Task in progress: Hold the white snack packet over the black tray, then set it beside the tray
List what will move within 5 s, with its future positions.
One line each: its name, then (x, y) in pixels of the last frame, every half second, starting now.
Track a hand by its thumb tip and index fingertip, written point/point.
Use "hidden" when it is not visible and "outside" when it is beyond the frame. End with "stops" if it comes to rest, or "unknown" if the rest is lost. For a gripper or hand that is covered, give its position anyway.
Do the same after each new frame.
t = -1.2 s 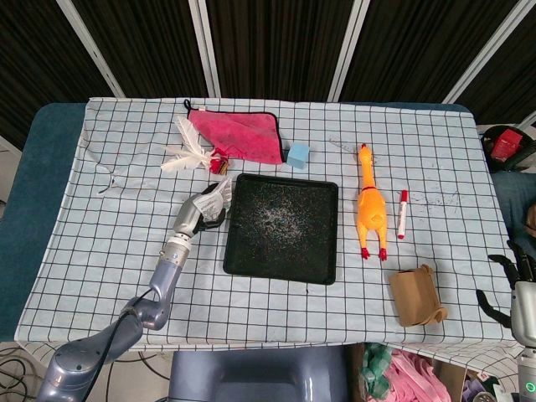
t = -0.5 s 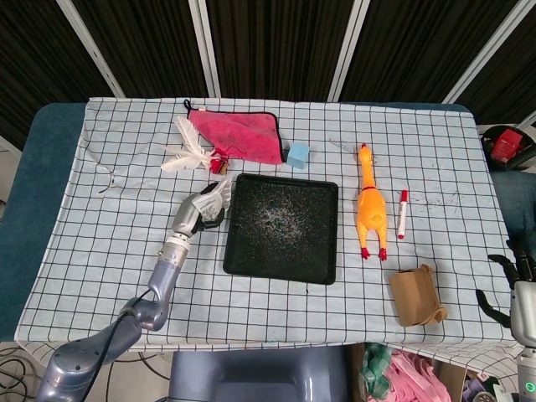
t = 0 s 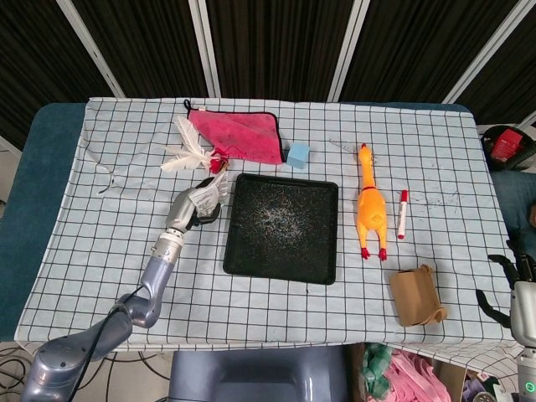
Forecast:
white snack packet: (209, 197) (214, 188) (244, 195) (255, 199) (246, 198) (243, 196) (242, 195) (244, 195) (249, 194) stops
left robot hand: (219, 204)/(214, 178) (220, 199)/(221, 170) (241, 210)/(254, 179) (243, 211)/(258, 185) (234, 212)/(249, 189) (232, 208)/(247, 189) (231, 206)/(247, 190) (235, 204)/(249, 191) (241, 201)/(255, 190) stops

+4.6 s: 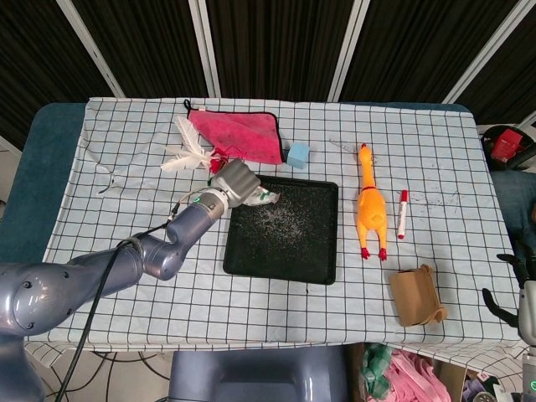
white snack packet: (250, 192) (249, 193) (248, 193) (248, 190) (240, 182) (218, 178) (207, 184) (209, 194) (217, 199) stops
left robot hand: (241, 199)/(255, 189) (241, 200)/(255, 190) (240, 200)/(255, 190) (238, 197)/(254, 185) (233, 193)/(247, 171) (221, 189)/(222, 164) (215, 193)/(210, 169) (219, 202)/(212, 179) (225, 207)/(218, 185) (227, 212)/(222, 183) (222, 215)/(222, 177)

